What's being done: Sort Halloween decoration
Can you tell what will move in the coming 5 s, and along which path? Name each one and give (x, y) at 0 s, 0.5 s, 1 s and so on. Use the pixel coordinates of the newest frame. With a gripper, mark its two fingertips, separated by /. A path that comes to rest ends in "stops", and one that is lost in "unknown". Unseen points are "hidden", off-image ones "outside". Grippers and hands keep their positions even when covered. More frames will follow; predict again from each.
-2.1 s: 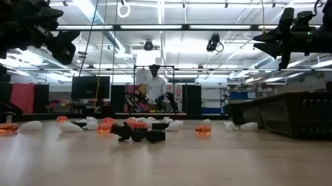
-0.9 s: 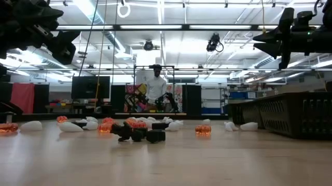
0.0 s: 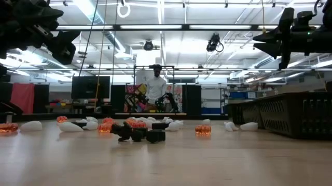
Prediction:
robot's left gripper: (79, 33)/(62, 14) (79, 33)/(62, 14) (79, 33)/(62, 14) (79, 33)/(62, 14) (86, 35)/(73, 19) (84, 8)/outside (88, 16)/outside (88, 26)/(85, 8) (88, 28)/(84, 10) (98, 25)/(99, 11) (106, 37)/(108, 25)
robot's right gripper: (252, 40)/(253, 46) (252, 40)/(253, 46) (253, 41)/(254, 47) (257, 37)/(258, 43) (258, 32)/(257, 40) (250, 40)/(250, 48) (228, 28)/(229, 36) (189, 22)/(190, 29) (166, 23)/(169, 30) (150, 30)/(153, 37) (152, 37)/(155, 42)

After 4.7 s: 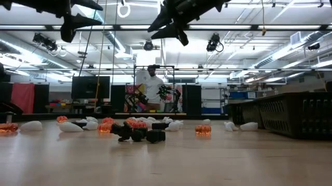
robot's left gripper: (103, 25)/(105, 12) (104, 47)/(106, 35) (92, 64)/(95, 55) (95, 70)/(95, 62) (96, 60)/(95, 48) (106, 55)/(107, 41) stops
robot's right gripper: (148, 32)/(151, 38) (151, 41)/(153, 46) (161, 67)/(165, 74) (165, 77)/(171, 85) (154, 68)/(161, 77) (159, 102)/(163, 103) (167, 120)/(168, 118) (166, 124)/(166, 123) (170, 124)/(169, 124) (168, 123)/(168, 123) (170, 106)/(170, 106)

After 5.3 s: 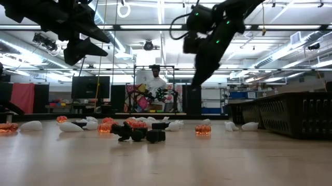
white ghost figurine: (205, 122) (205, 122) (205, 122) (205, 122) (205, 122) (205, 122) (205, 122) (201, 121) (201, 114) (213, 100) (226, 86)
robot's left gripper: (108, 55)/(110, 43) (108, 60)/(112, 50) (105, 65)/(109, 55) stops
robot's right gripper: (193, 88)/(193, 89) (237, 99)/(238, 99) (243, 113)/(245, 114) (217, 84)/(218, 87) (188, 100)/(191, 103) (204, 121)/(208, 121) (209, 128)/(212, 128) (203, 121)/(204, 122) (201, 114)/(201, 115) (200, 99)/(200, 101) (226, 85)/(226, 87)

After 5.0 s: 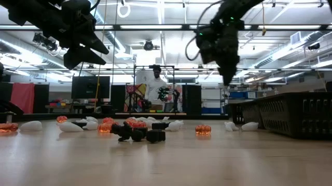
robot's left gripper: (105, 64)/(108, 53) (105, 64)/(108, 53) (105, 64)/(108, 53) (105, 64)/(108, 53) (105, 63)/(108, 54) (98, 69)/(99, 59) (94, 72)/(94, 62) stops
robot's right gripper: (226, 85)/(226, 87) (239, 105)/(239, 106) (243, 113)/(244, 115) (233, 97)/(234, 99) (204, 78)/(204, 82) (181, 89)/(180, 98) (190, 107)/(181, 110) (208, 130)/(198, 128) (203, 133)/(196, 131) (202, 132)/(197, 130) (199, 86)/(197, 88)

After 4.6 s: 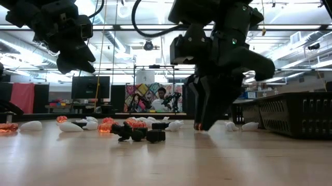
white ghost figurine: (178, 123) (178, 123) (178, 123) (178, 123) (178, 123) (178, 123) (178, 123) (179, 124) (179, 124) (189, 125) (198, 125)
robot's right gripper: (201, 127)/(197, 126) (206, 77)/(203, 79) (254, 86)/(251, 87) (263, 119)/(260, 118) (263, 104)/(259, 106) (199, 86)/(198, 91) (180, 119)/(180, 119) (176, 130)/(176, 128) (178, 130)/(177, 129) (183, 125)/(182, 125) (186, 115)/(185, 116)

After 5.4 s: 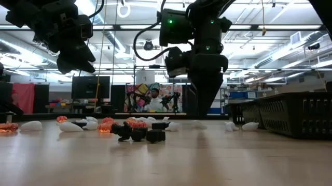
white ghost figurine: (198, 125) (198, 125) (198, 125) (198, 125) (198, 125) (199, 124) (198, 113) (208, 90) (224, 81) hidden hidden
robot's right gripper: (201, 118)/(200, 119) (199, 123)/(201, 120) (195, 124)/(198, 118) (196, 130)/(201, 125) (195, 132)/(196, 130) (195, 130)/(195, 128) (192, 119)/(192, 119) (204, 88)/(205, 88) (233, 93)/(235, 93) (246, 110)/(248, 111) (244, 107)/(247, 108)

